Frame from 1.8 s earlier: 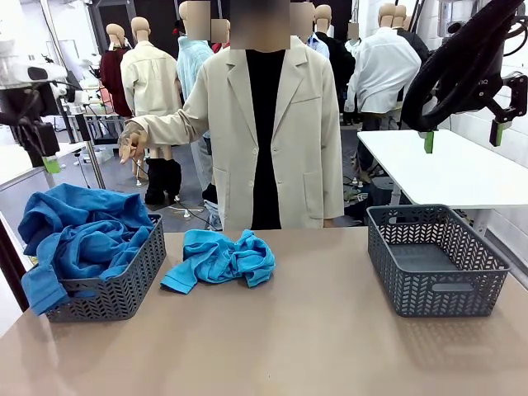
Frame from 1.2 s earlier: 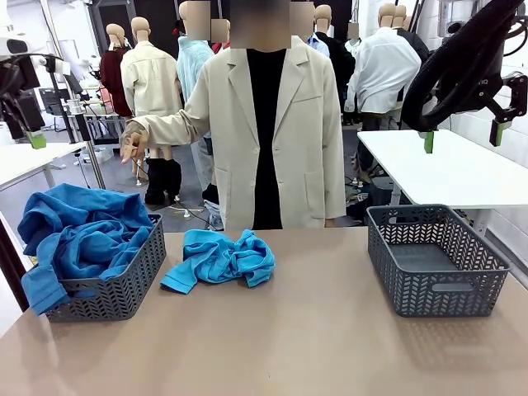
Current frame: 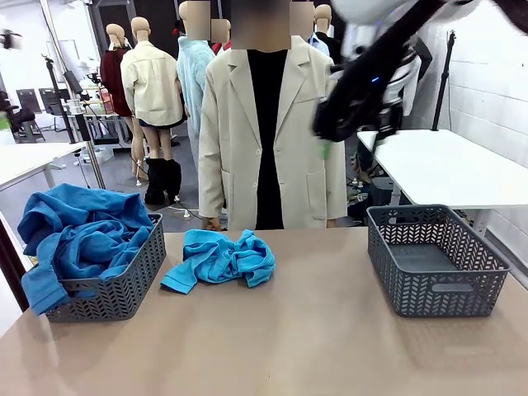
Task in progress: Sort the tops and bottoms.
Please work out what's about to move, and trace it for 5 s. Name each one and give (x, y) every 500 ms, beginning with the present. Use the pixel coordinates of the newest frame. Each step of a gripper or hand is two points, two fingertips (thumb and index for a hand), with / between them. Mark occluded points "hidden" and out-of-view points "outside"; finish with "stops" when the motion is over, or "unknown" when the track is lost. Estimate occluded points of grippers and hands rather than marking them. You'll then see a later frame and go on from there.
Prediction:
light blue polo shirt: (219, 260) (219, 260) (219, 260) (219, 260) (219, 260) (218, 260) (215, 259) (212, 258) (225, 234) (236, 189) (227, 150)
robot's left gripper: (2, 128)/outside outside outside stops
robot's right gripper: (370, 157)/(325, 156) (306, 209)/(268, 212) (297, 227)/(261, 232) (288, 224)/(254, 227) (274, 250)/(243, 252) (266, 261)/(237, 264) (253, 261)/(238, 262) (244, 249)/(237, 250) (242, 197)/(234, 199) (241, 120)/(231, 121) (230, 93)/(220, 93)

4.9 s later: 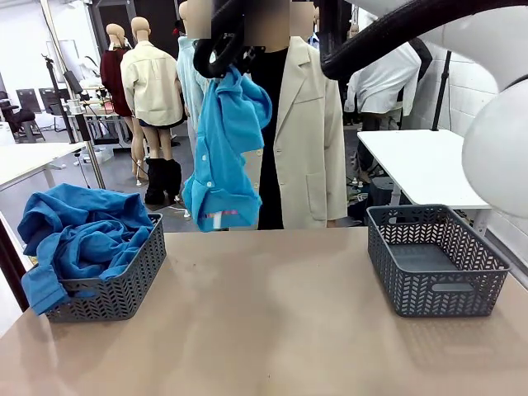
light blue polo shirt: (226, 151) (232, 148) (234, 148) (232, 148) (224, 151) (204, 157) (164, 158) (71, 157) (68, 222) (77, 238) (82, 241)
dark blue garment: (83, 238) (83, 238) (83, 238) (83, 238) (83, 238) (83, 238) (83, 238) (83, 239) (82, 245) (81, 252) (81, 252)
hand on the left: (222, 233)/(217, 239) (176, 213)/(165, 215) (137, 182)/(122, 184) (121, 156)/(105, 160) (125, 158)/(108, 162) (129, 156)/(113, 160) (132, 154)/(116, 159) (131, 152)/(116, 156) outside (134, 151)/(121, 155) (134, 151)/(121, 156)
hand on the right: (329, 231)/(332, 237) (328, 231)/(331, 237) (323, 230)/(326, 236) (317, 229)/(320, 235) (317, 230)/(320, 235) (321, 230)/(325, 236) (325, 231)/(328, 237) (325, 231)/(328, 237) outside outside outside
robot's right gripper: (234, 91)/(224, 92) (234, 92)/(224, 93) (234, 92)/(224, 93) (234, 92)/(224, 93) (234, 92)/(224, 93) (233, 93)/(223, 94) (153, 102)/(142, 97) (70, 102)/(62, 93) (86, 203)/(78, 197) (106, 244)/(98, 240) (108, 233)/(85, 223)

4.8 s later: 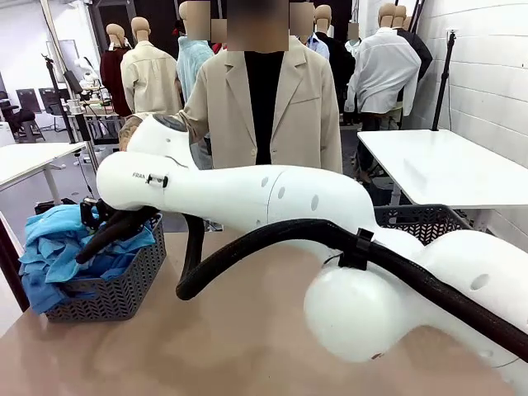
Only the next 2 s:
light blue polo shirt: (79, 240) (85, 242) (93, 252) (101, 263) (111, 271)
robot's right gripper: (107, 240)/(93, 233) (125, 222)/(85, 214) (155, 177)/(109, 166) (260, 147)/(221, 147) (347, 111)/(309, 117)

